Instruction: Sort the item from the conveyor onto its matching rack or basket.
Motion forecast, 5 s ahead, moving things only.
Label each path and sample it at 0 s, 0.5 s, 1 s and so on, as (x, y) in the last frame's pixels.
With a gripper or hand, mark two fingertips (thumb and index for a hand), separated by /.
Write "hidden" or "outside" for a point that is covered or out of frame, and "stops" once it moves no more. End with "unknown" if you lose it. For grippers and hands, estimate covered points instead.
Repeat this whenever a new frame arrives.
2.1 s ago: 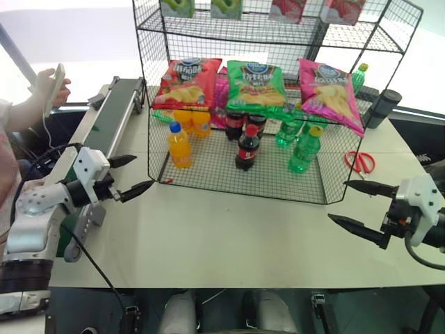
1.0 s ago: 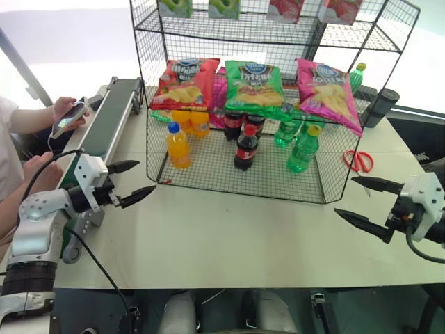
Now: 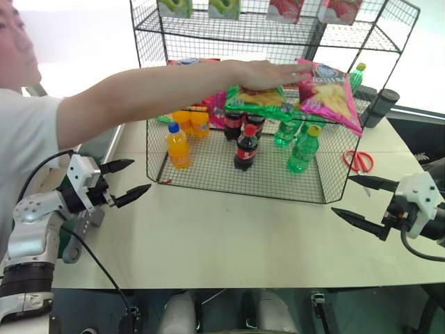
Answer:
pink chip bag: (329, 94) (203, 91) (83, 85) (104, 71) (115, 87) (112, 100) (104, 116) (96, 134) (85, 156) (69, 181) (60, 189)
green chip bag: (256, 88) (254, 89) (252, 89) (252, 89) (252, 89) (252, 89) (252, 89) (252, 89) (251, 89) (247, 90) (247, 90)
white smartphone: hidden hidden hidden (20, 92) (18, 84) (29, 89) (48, 97) (52, 96) (49, 96) (43, 97) (43, 97)
left gripper: (135, 161)/(152, 184) (135, 160)/(152, 184) (135, 160)/(153, 184) (134, 162)/(152, 185) (133, 164)/(151, 187) (121, 167)/(141, 191) (86, 173)/(110, 199) (38, 185)/(66, 215) (17, 194)/(46, 223) (31, 191)/(58, 220) (42, 195)/(51, 204)
right gripper: (348, 177)/(331, 207) (345, 177)/(329, 208) (341, 177)/(326, 208) (336, 177)/(322, 207) (331, 177)/(318, 207) (315, 174)/(303, 205) (270, 175)/(262, 206) (246, 180)/(242, 213) (243, 187)/(240, 221) (241, 188)/(237, 222) (244, 184)/(239, 217)
hand on the left: outside outside outside (32, 73)/(37, 88) (29, 65)/(36, 82) (39, 69)/(47, 84) (49, 77)/(65, 88) (54, 77)/(69, 89) (51, 76)/(66, 87) (46, 77)/(60, 89) (44, 77)/(60, 89)
hand on the right: (296, 82)/(314, 67) (185, 54)/(206, 40) (70, 31)/(90, 20) (83, 65)/(91, 53) (123, 92)/(130, 82) (96, 115)/(95, 102) (33, 185)/(40, 193) (29, 196)/(36, 203) (14, 217)/(21, 223) outside outside

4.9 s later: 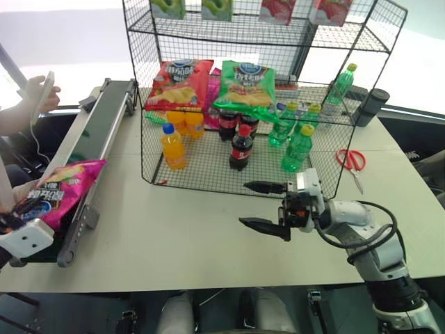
pink chip bag: (60, 193) (57, 174) (83, 157) (131, 169) (187, 180) (211, 170) (220, 172) (235, 176) (284, 149) (353, 77) (338, 83)
left gripper: (43, 198)/(53, 207) (37, 186)/(44, 192) (69, 156)/(74, 164) (117, 158)/(119, 163) (168, 160)/(171, 164) (186, 146)/(190, 148) (189, 149)/(193, 154) (186, 153)/(192, 166) (191, 152)/(195, 174) (201, 145)/(212, 168) (213, 143)/(229, 168)
right gripper: (243, 185)/(238, 219) (246, 180)/(240, 213) (248, 177)/(241, 209) (255, 179)/(249, 209) (262, 186)/(257, 210) (257, 184)/(251, 209) (251, 192)/(246, 213) (254, 196)/(252, 205) (297, 171)/(297, 176) (370, 103)/(373, 108) (370, 93)/(372, 85)

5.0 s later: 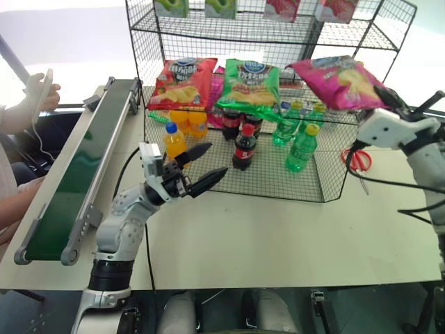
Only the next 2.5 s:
pink chip bag: (339, 83) (322, 80) (317, 86) (318, 87) (319, 83) (321, 79)
left gripper: (212, 143)/(228, 168) (218, 142)/(235, 166) (215, 144)/(234, 169) (219, 147)/(237, 173) stops
right gripper: (372, 93)/(373, 86) (348, 91)/(353, 81) (336, 102)/(366, 73) (322, 111)/(348, 84) (321, 108)/(328, 100) (323, 103)/(327, 98)

